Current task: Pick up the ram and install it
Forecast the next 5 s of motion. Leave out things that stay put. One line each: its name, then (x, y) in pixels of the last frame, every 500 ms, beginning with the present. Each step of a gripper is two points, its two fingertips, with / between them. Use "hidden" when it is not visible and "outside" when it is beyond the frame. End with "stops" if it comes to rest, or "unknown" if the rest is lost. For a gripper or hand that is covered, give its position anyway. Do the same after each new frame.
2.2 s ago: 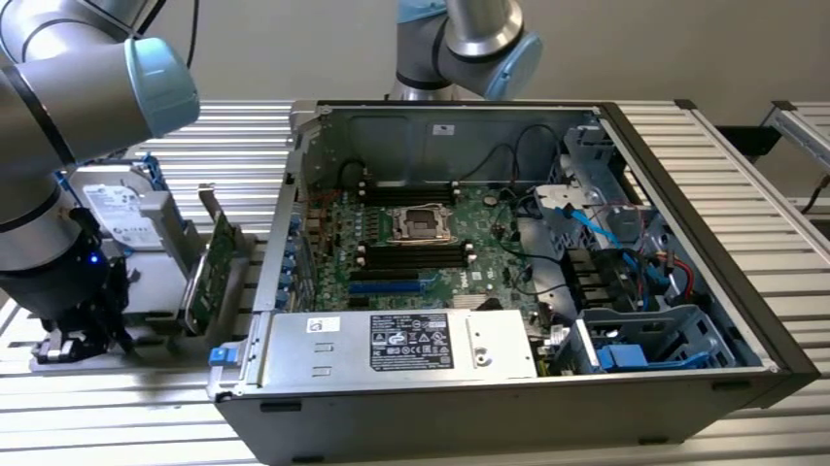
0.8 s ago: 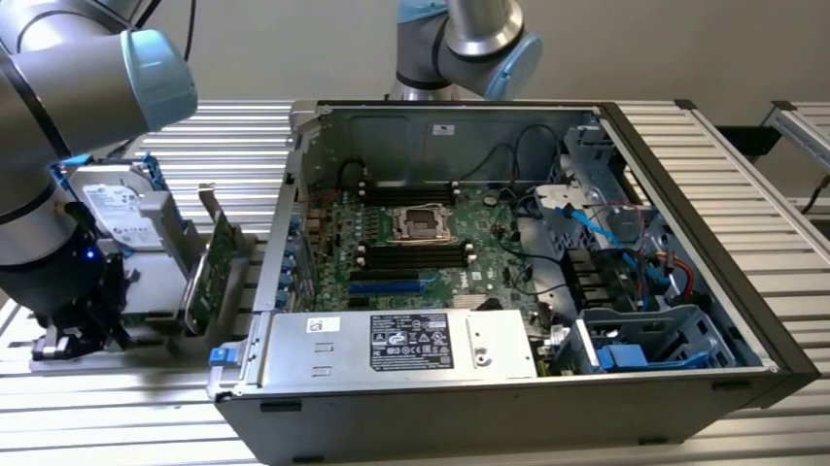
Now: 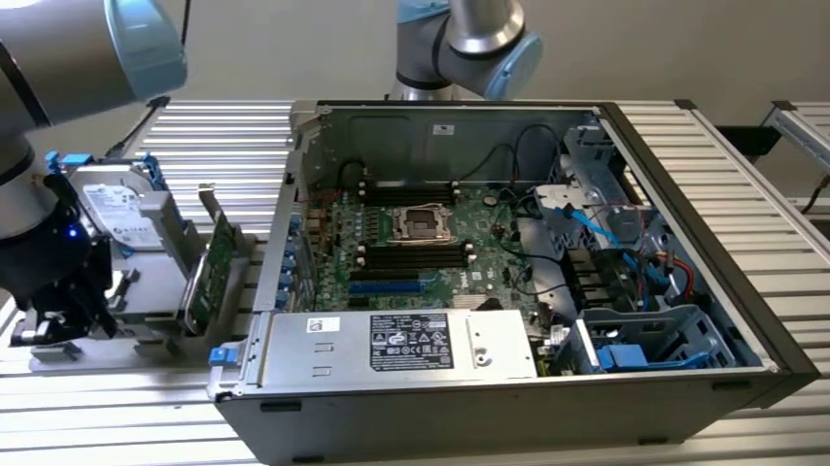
green RAM stick: (89, 330) (78, 318) (71, 308) (65, 296) (66, 281) (72, 265) (81, 251) (94, 244) (107, 237) (119, 233) (130, 231)
gripper: (107, 334)/(105, 338) (97, 323)/(95, 327) (89, 312)/(87, 315) (88, 298)/(87, 302) (92, 284)/(90, 288) (99, 268)/(97, 272) (106, 251)/(104, 255) (119, 239)/(117, 243) (134, 235)/(133, 239) (145, 234)/(143, 238) (155, 233)/(154, 236)

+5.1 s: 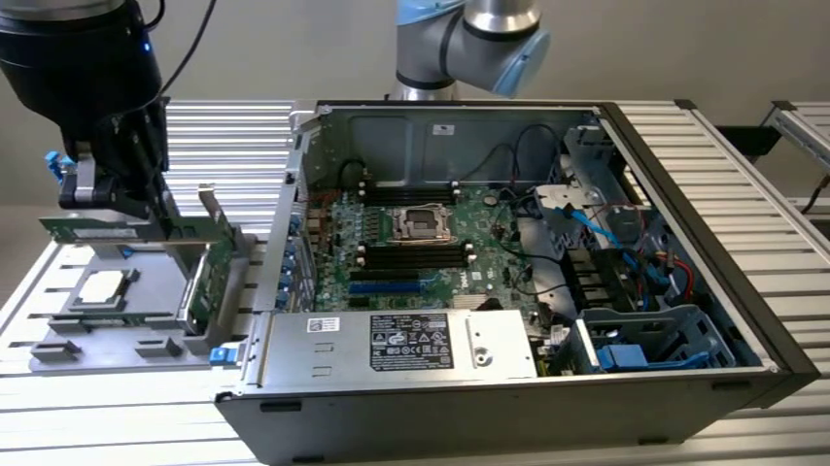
green RAM stick: (132, 230) (153, 226) (178, 221) (204, 216) (228, 211) (250, 205) (273, 198) (296, 189) (319, 180) (339, 172) (357, 165)
gripper: (158, 232)/(156, 235) (177, 227)/(176, 230) (204, 222)/(203, 225) (228, 217)/(227, 221) (252, 213)/(251, 216) (274, 208)/(273, 211) (297, 200)/(297, 203) (319, 191)/(319, 194) (339, 182)/(339, 185) (357, 174)/(358, 177) (374, 166)/(374, 169)

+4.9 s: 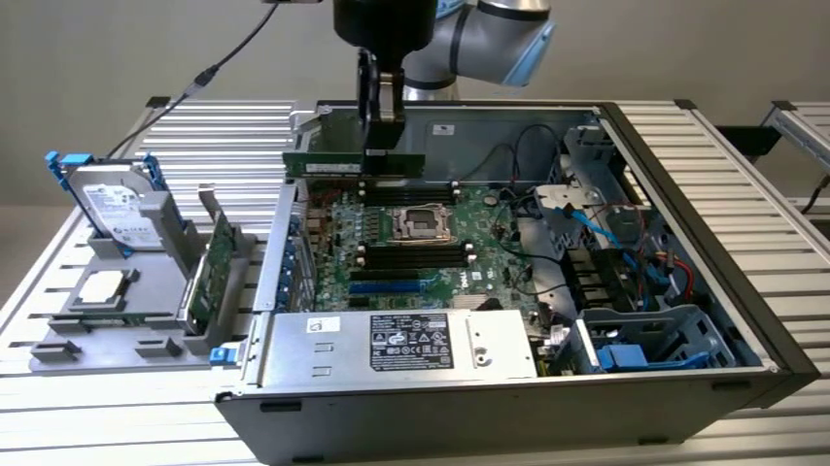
green RAM stick: (354, 166) (369, 162) (385, 159) (400, 156) (415, 153) (423, 152) (425, 153) (427, 154) (426, 155) stops
gripper: (371, 168)/(371, 170) (387, 161)/(387, 163) (408, 157)/(408, 160) (426, 155)/(427, 157) (431, 153)/(432, 156) (436, 153)/(437, 155) stops

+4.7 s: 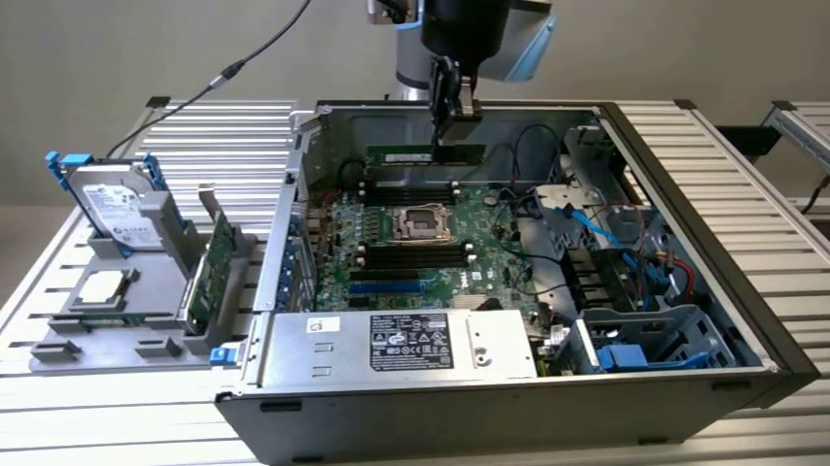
green RAM stick: (425, 155) (423, 164) (421, 173) (420, 183) (420, 192) (420, 199) (420, 206) (420, 212) (420, 218) (420, 223) (420, 229)
gripper: (440, 155)/(440, 157) (433, 162)/(433, 164) (433, 171)/(434, 173) (435, 182)/(435, 184) (435, 192)/(436, 194) (435, 199)/(435, 201) (434, 205)/(435, 207) (434, 211)/(434, 213) (433, 217)/(434, 219) (433, 222)/(433, 225) (432, 228)/(433, 231)

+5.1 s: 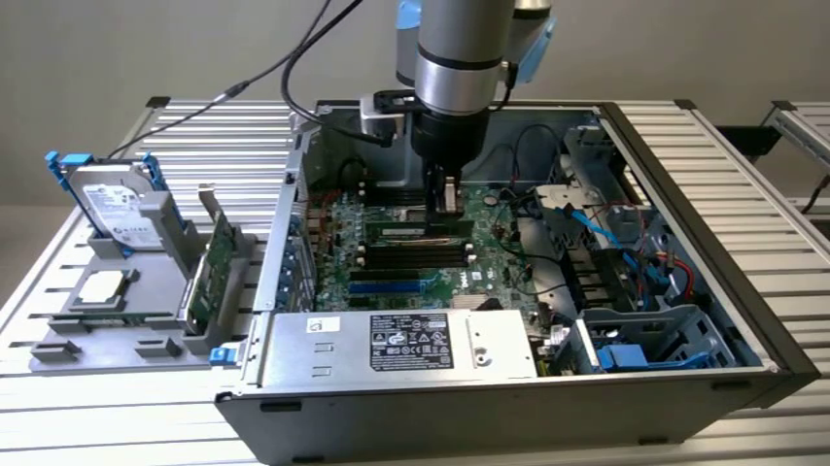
green RAM stick: (420, 230) (419, 236) (418, 241) (417, 246) stops
gripper: (432, 229)/(433, 232) (432, 235)/(432, 237) (432, 240)/(432, 242) (431, 244)/(432, 247) stops

